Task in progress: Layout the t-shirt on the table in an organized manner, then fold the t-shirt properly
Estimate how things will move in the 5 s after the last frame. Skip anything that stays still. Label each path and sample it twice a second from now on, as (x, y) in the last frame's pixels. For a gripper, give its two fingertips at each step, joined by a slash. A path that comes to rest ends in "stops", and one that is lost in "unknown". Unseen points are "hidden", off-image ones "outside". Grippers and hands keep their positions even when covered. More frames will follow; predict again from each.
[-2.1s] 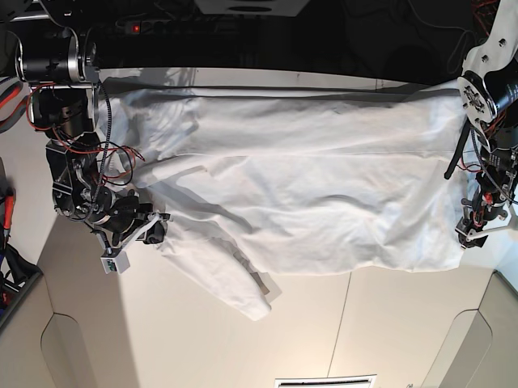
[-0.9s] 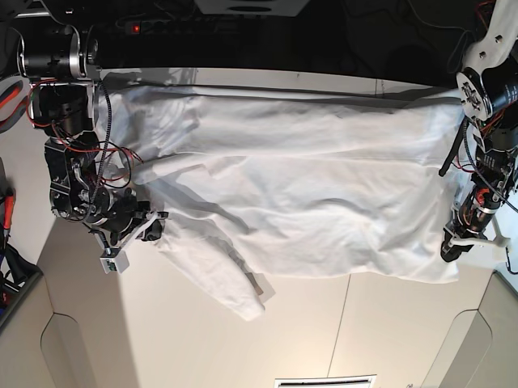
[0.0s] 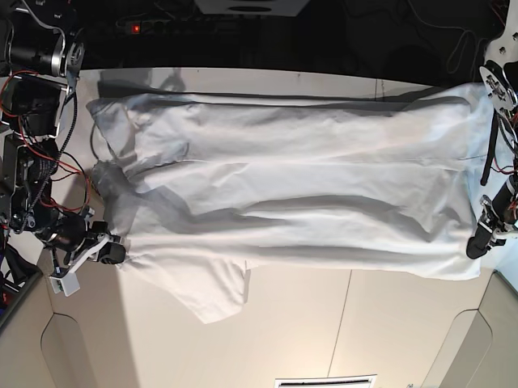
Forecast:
white t-shirt: (282, 185) (283, 171) (282, 153) (280, 149) (280, 149) (280, 149) (279, 149) (282, 144) (287, 138) stops
robot's left gripper: (473, 246)/(473, 247) (478, 221)/(477, 222) (485, 172)/(484, 173) (486, 169)/(479, 177) (501, 190)/(494, 197) (502, 195)/(495, 202) (496, 193)/(489, 200) stops
robot's right gripper: (116, 262)/(114, 262) (108, 214)/(106, 214) (101, 177)/(99, 178) (98, 176)/(82, 178) (78, 258)/(62, 256) (165, 235)/(146, 233) (168, 241)/(167, 241) (208, 208)/(207, 208) (242, 122)/(241, 123) (263, 127)/(249, 139) (184, 190)/(184, 190)

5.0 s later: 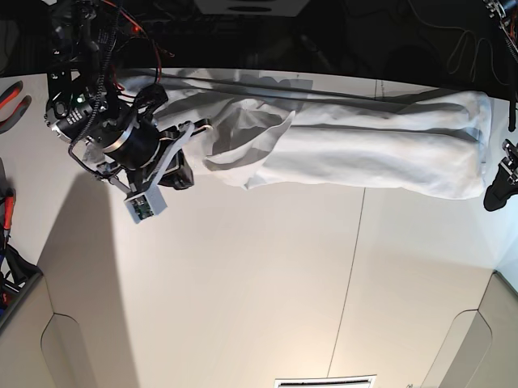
white t-shirt: (287, 137) (287, 137) (287, 137) (287, 137) (287, 137) (287, 137) (287, 137) (287, 137) (285, 138) (281, 139) (273, 141)
robot's left gripper: (494, 193)/(488, 200) (493, 193)/(486, 200) (481, 191)/(474, 198) (486, 192)/(480, 199) (509, 157)/(498, 170) (493, 130)/(483, 145) (493, 137)/(487, 153) (490, 132)/(480, 148) (471, 137)/(461, 152) (457, 141)/(450, 153) (446, 159)/(446, 160)
robot's right gripper: (184, 190)/(184, 190) (203, 182)/(203, 182) (274, 179)/(274, 179) (327, 176)/(327, 177) (298, 132)/(298, 132) (293, 129)/(293, 129) (294, 129)/(293, 130) (293, 129)/(293, 130) (294, 129)/(293, 130) (293, 129)/(293, 130) (297, 151)/(297, 151)

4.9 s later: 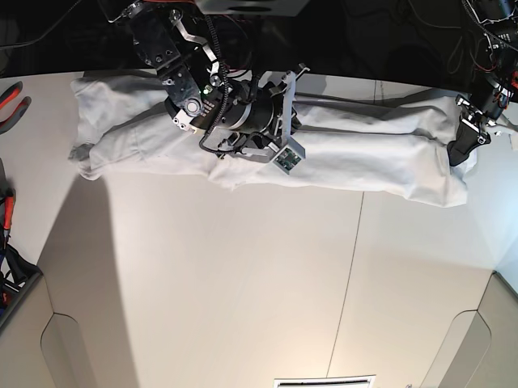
white t-shirt: (274, 140) (270, 144) (230, 137) (212, 135) (209, 135) stops
robot's left gripper: (447, 152)/(446, 153) (424, 177)/(423, 178) (345, 168)/(344, 168) (288, 173)/(287, 172) (259, 156)/(257, 155) (258, 158)/(245, 153) (252, 169)/(241, 165) (185, 144)/(174, 136) (205, 183)/(199, 177) (265, 154)/(264, 154) (217, 122)/(216, 121)
robot's right gripper: (296, 137)/(295, 137) (209, 218)/(209, 219) (117, 212)/(117, 212) (104, 213)/(104, 213) stops

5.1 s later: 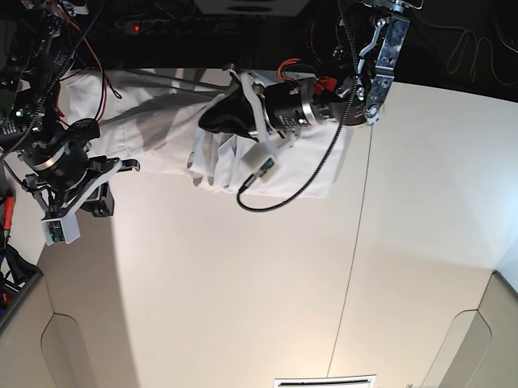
white t-shirt: (208, 132) (208, 132) (208, 132) (208, 132) (208, 132) (208, 132) (209, 132) (210, 132) (214, 138) (217, 143) (220, 148)
robot's left gripper: (204, 117)/(204, 116) (180, 149)/(179, 148) (277, 198)/(276, 198) (308, 157)/(308, 157) (308, 159)/(308, 158) (308, 158)/(308, 158) (308, 159)/(308, 158) (309, 157)/(308, 157) (274, 140)/(273, 140) (233, 151)/(232, 150) (234, 142)/(233, 141)
robot's right gripper: (104, 217)/(104, 217) (104, 217)/(104, 217) (99, 218)/(99, 218) (83, 213)/(67, 215) (75, 177)/(60, 170) (66, 146)/(55, 135) (81, 135)/(67, 127) (98, 126)/(96, 125) (96, 159)/(94, 158) (104, 157)/(103, 156) (109, 170)/(108, 170)

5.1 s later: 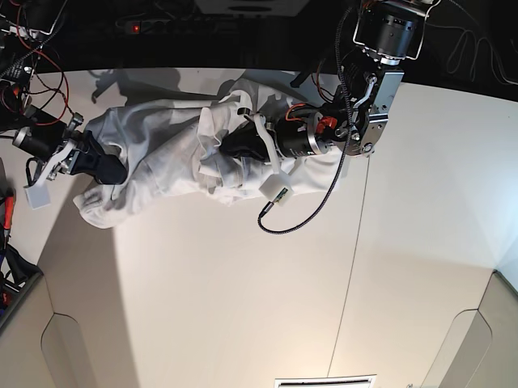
white t-shirt: (220, 150) (229, 154) (236, 158) (252, 154) (273, 149) (278, 147) (283, 148) (289, 151) (288, 151) (285, 150) (283, 150)
robot's left gripper: (234, 142)/(233, 142) (228, 150)/(227, 150) (256, 179)/(255, 178) (317, 143)/(316, 143) (303, 145)/(302, 144) (351, 160)/(350, 159) (360, 141)/(359, 141) (360, 141)/(359, 141) (358, 142)/(357, 142) (364, 152)/(363, 152) (405, 215)/(404, 215)
robot's right gripper: (116, 183)/(115, 182) (179, 190)/(178, 190) (187, 188)/(185, 189) (202, 187)/(200, 188) (277, 169)/(275, 170) (262, 175)/(260, 176) (295, 159)/(292, 161) (321, 173)/(318, 175) (369, 147)/(352, 162) (369, 181)/(353, 198) (264, 235)/(262, 236)

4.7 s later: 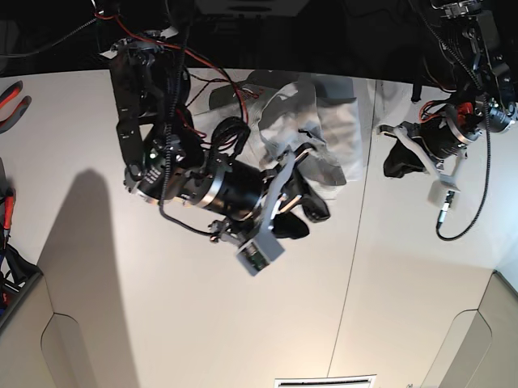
white t-shirt: (283, 150) (283, 150) (283, 150) (283, 150) (284, 150) (287, 151) (293, 154) (202, 188) (93, 217) (67, 204) (65, 201)
robot's left gripper: (388, 166)/(387, 166) (359, 213)/(359, 212) (286, 167)/(285, 166) (303, 157)/(302, 157) (307, 203)/(306, 203) (348, 205)/(347, 205) (425, 210)/(424, 210) (417, 204)/(416, 204) (404, 208)/(403, 207) stops
robot's right gripper: (326, 223)/(307, 236) (243, 217)/(243, 217) (240, 173)/(240, 173) (249, 143)/(249, 143) (254, 184)/(254, 184) (294, 153)/(294, 154) (298, 147)/(297, 147) (223, 209)/(223, 209) (86, 215)/(86, 215) (58, 218)/(58, 218) (59, 293)/(59, 293)

